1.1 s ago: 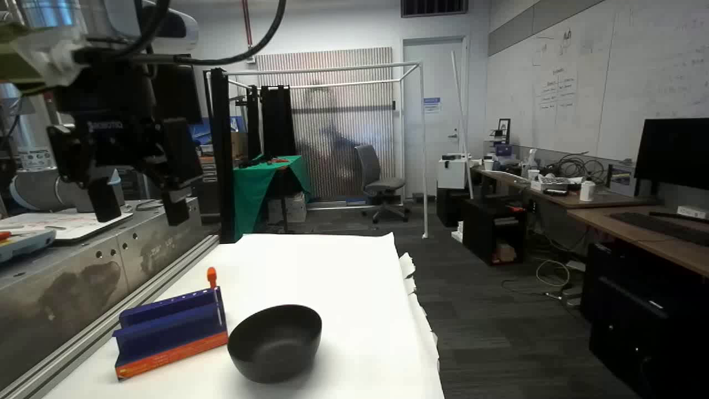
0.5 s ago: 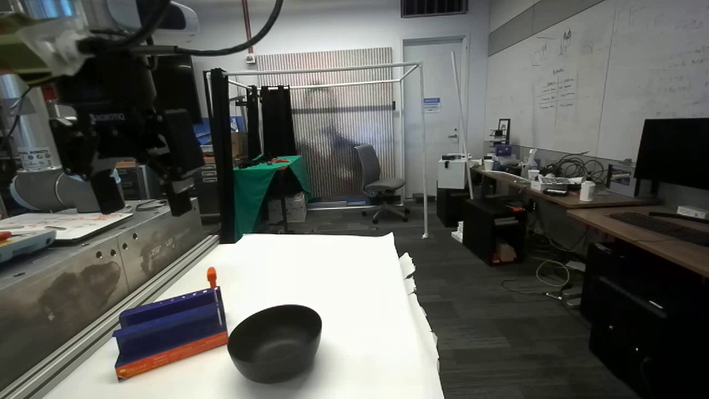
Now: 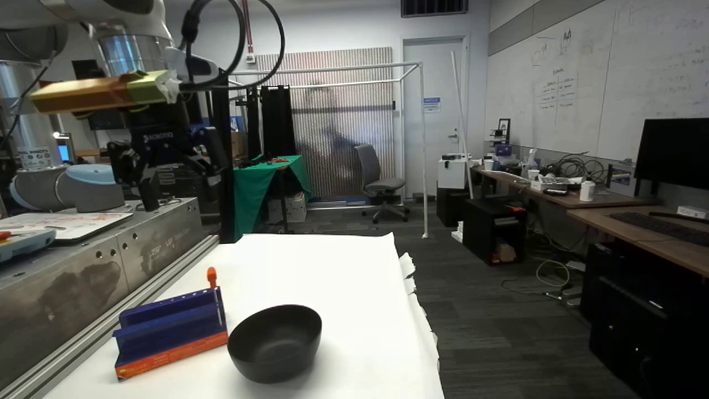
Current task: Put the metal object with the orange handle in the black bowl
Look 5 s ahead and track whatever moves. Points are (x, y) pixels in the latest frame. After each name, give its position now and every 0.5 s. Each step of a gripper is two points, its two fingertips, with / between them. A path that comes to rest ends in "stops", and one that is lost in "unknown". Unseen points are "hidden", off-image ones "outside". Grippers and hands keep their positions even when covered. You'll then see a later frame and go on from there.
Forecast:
orange-handled metal hex key: (216, 297) (216, 297) (216, 297) (216, 297) (216, 297) (218, 297) (213, 256) (234, 234) (267, 269) (270, 312) (269, 326)
gripper: (213, 203)/(157, 211) (221, 235)/(170, 242) (222, 249)/(174, 257) (230, 258)/(186, 267) (237, 273)/(199, 280) (224, 279)/(211, 282) (215, 243)/(205, 244) (233, 196)/(224, 198) (268, 252)/(260, 254) (260, 290)/(247, 295) (243, 255)/(213, 256)

